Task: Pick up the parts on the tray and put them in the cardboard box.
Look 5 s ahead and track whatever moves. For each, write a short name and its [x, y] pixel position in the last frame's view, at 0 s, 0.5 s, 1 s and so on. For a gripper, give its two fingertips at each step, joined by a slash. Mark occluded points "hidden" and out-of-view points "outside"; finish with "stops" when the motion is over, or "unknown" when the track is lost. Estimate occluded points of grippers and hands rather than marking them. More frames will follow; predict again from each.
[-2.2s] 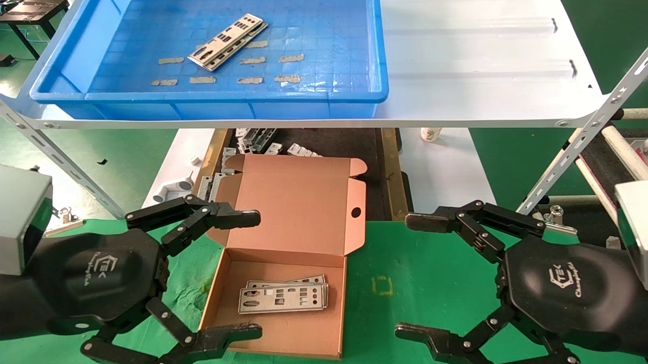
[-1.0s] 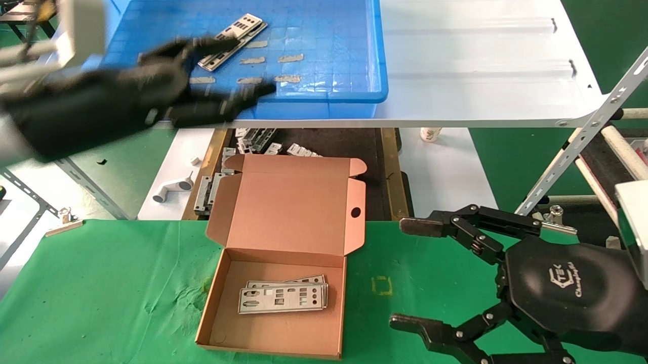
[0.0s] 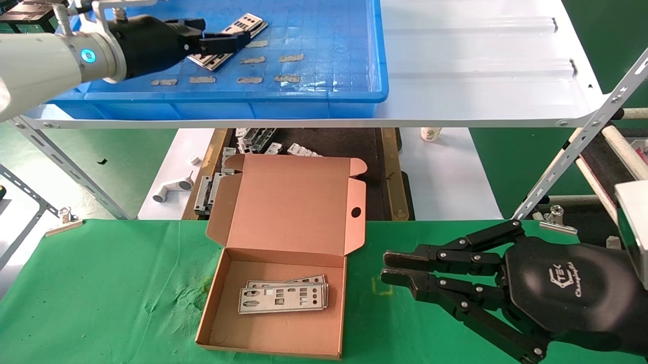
metal I/O shield plate: [225, 41] [226, 41] [229, 42] [229, 40] [219, 35] [215, 29] [210, 17] [216, 4] [265, 127] [288, 228] [287, 280]
left gripper: [205, 24]/[249, 37] [211, 29]/[254, 38] [218, 32]/[253, 38] [226, 27]/[244, 32] [228, 21]/[235, 25] [222, 13]/[228, 17] [214, 1]/[220, 5] [203, 0]/[209, 4] [255, 124]/[258, 128] [288, 224]/[288, 229] [295, 277]/[295, 281]

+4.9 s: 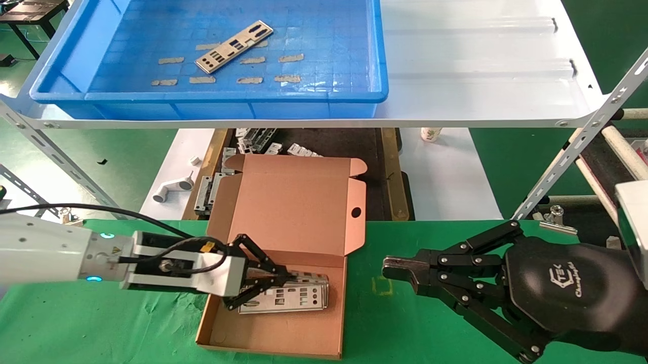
metal I/O shield plate: [287, 279] [287, 289] [286, 300] stops
metal I/O shield plate: [281, 298] [281, 304] [281, 312] stops
left gripper: [295, 275]/[295, 280] [296, 288]/[296, 292] [297, 299]/[294, 312] [297, 285]/[293, 323] [293, 253]/[293, 321] [286, 232]/[290, 317] [276, 222]/[281, 318] [267, 218]/[271, 324] [260, 217]/[261, 332] stops
right gripper: [384, 262]/[383, 272] [384, 262]/[383, 272] [384, 262]/[383, 272] [384, 259]/[382, 275] [385, 252]/[381, 282] [391, 239]/[383, 300] [401, 225]/[391, 321] [406, 221]/[395, 329] stops

